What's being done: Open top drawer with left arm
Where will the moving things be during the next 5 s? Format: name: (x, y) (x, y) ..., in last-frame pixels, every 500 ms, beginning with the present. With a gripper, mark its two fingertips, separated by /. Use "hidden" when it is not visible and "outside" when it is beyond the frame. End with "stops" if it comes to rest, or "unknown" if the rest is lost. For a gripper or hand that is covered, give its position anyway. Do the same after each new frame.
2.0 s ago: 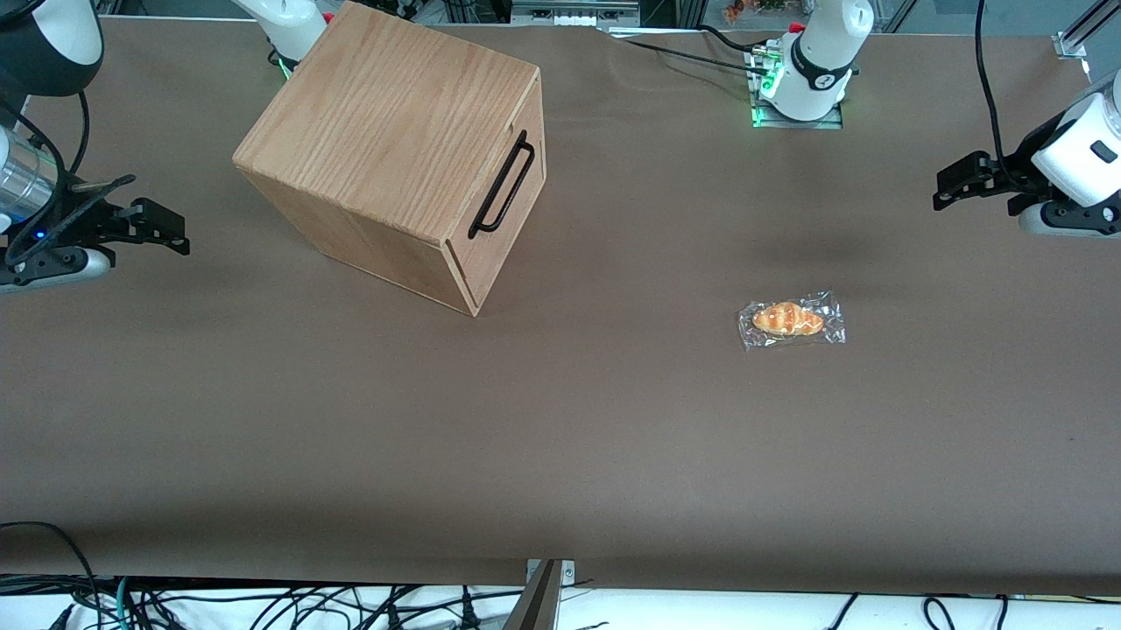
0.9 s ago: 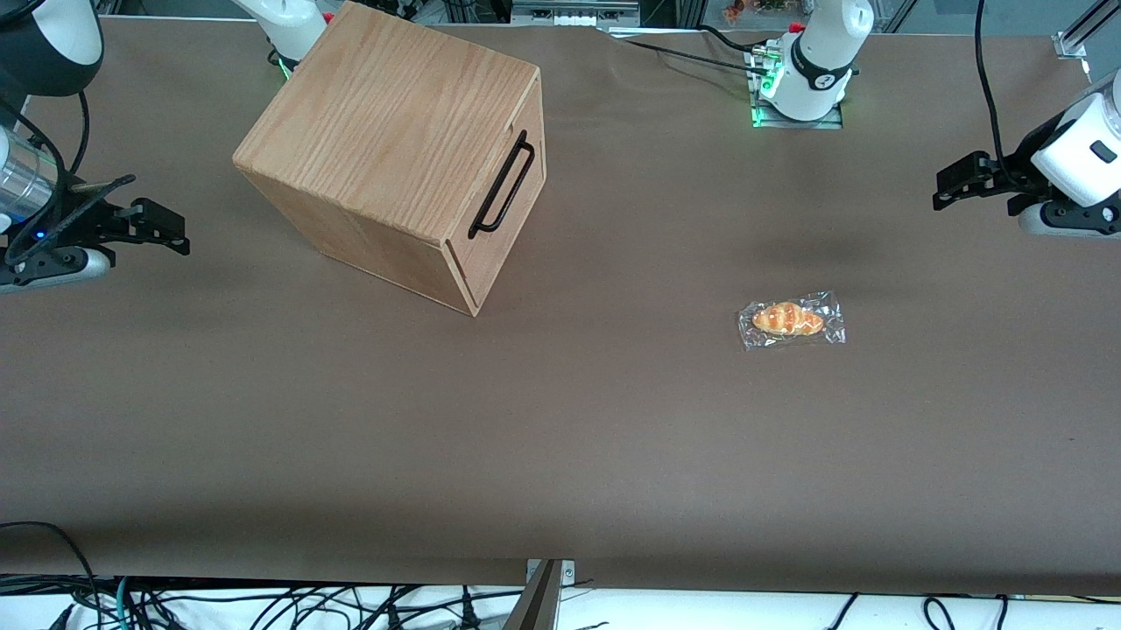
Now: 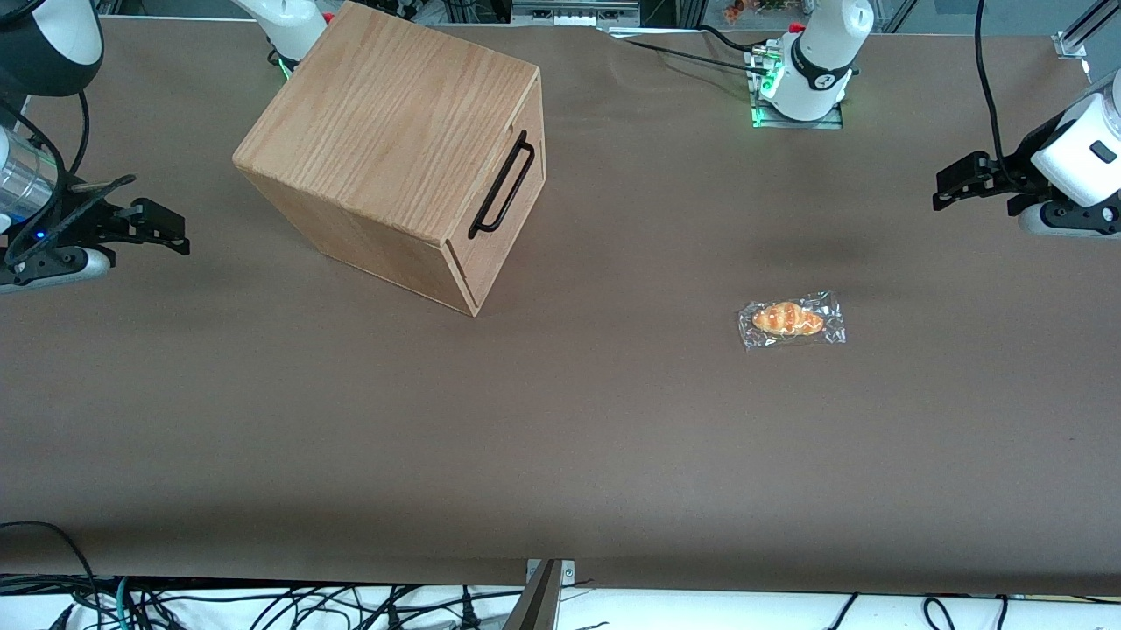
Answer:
wooden top drawer with black handle: (420, 152) (420, 152) (420, 152) (420, 152) (420, 152) (420, 152) (420, 152) (421, 153) (430, 157) (455, 168) (468, 174)
gripper: (939, 202)/(1008, 206) (927, 209)/(996, 214) (815, 218)/(877, 235) (670, 217)/(723, 235) (546, 202)/(598, 216) (515, 209)/(566, 221) (496, 200)/(546, 214) (495, 207)/(545, 221) (505, 218)/(554, 235) (526, 238)/(576, 254) (547, 248)/(597, 263)

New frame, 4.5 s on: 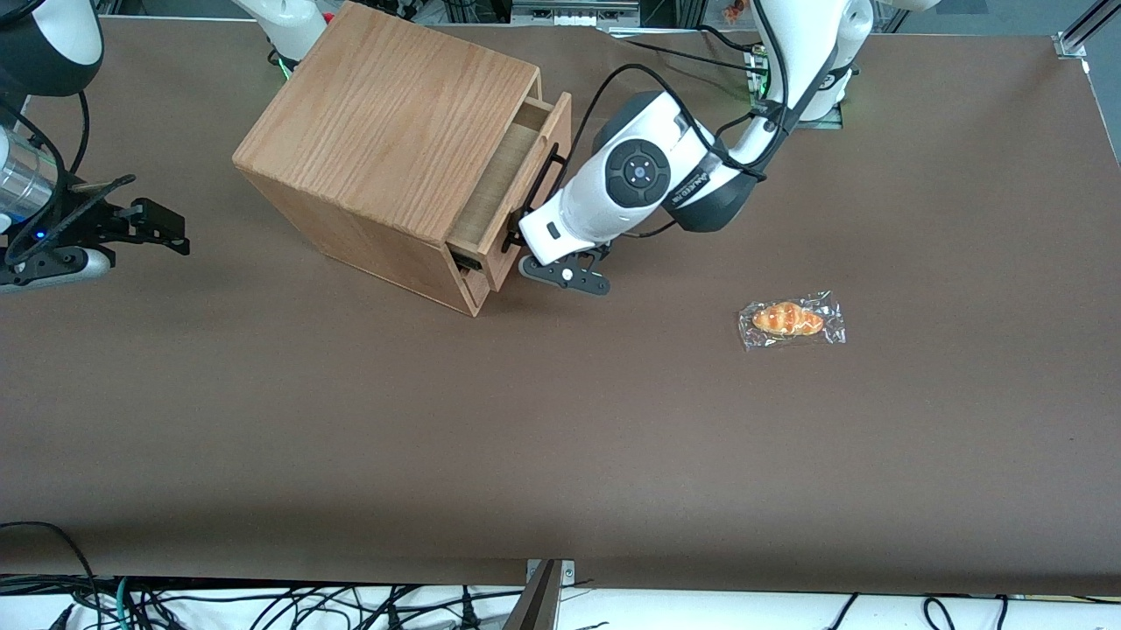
wooden top drawer with black handle: (454, 168) (466, 173) (479, 178) (491, 183) (498, 186) (504, 189) stops
gripper: (524, 237)/(574, 252) (546, 247)/(596, 262) (551, 250)/(601, 264) (561, 254)/(611, 267) (568, 257)/(619, 270) (581, 261)/(633, 273) (606, 279)/(659, 287) (713, 305)/(769, 305) (772, 312)/(831, 309) (868, 289)/(931, 297) (937, 223)/(1005, 234)

